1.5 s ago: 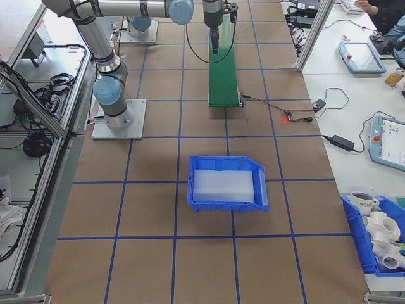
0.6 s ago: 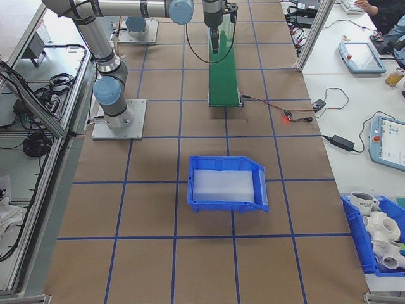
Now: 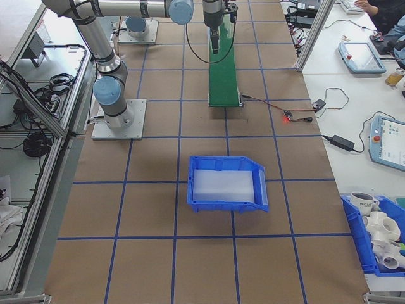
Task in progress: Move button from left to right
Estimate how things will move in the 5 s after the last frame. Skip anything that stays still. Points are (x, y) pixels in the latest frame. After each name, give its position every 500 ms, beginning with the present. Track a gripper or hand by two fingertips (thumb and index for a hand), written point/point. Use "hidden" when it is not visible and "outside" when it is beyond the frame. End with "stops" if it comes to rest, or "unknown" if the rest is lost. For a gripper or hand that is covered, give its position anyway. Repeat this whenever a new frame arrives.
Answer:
green push button: hidden (222, 23) (222, 25) (222, 29) (222, 34) (222, 41) hidden hidden hidden hidden hidden
robot gripper: (215, 54)/(215, 51) (215, 54)/(215, 51) (215, 54)/(215, 51) (216, 54)/(216, 51) (220, 62)/(220, 59) (227, 76)/(227, 73) (230, 83)/(230, 80) (230, 86)/(230, 83) (230, 86)/(230, 83) (228, 84)/(228, 81) (227, 81)/(227, 78)

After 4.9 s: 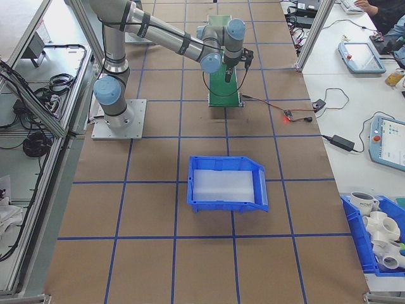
green push button: hidden hidden (225, 77) (225, 82) (229, 91) (239, 101) (234, 131) (228, 164) (223, 191) stops
robot gripper: (227, 82)/(227, 79) (224, 74)/(225, 72) (225, 78)/(226, 75) (225, 84)/(225, 81) (229, 93)/(230, 90) (239, 102)/(239, 99) (234, 132)/(235, 129) (227, 165)/(230, 163) (222, 193)/(225, 191) (224, 193)/(225, 190) (226, 192)/(225, 189)
seated person's hand: (358, 6)/(354, 3) (358, 6)/(354, 3) (358, 6)/(354, 3) (358, 6)/(354, 3) (358, 6)/(354, 3) (358, 6)/(354, 3) (359, 6)/(355, 3) (359, 6)/(356, 3) (360, 6)/(357, 3) (363, 7)/(360, 4) (365, 8)/(362, 5)

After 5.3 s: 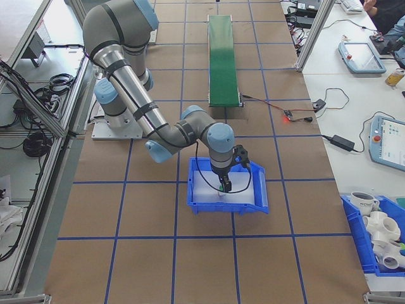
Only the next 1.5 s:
robot gripper: (227, 192)/(225, 188) (221, 161)/(223, 158) (218, 123)/(219, 119) (214, 84)/(215, 81)

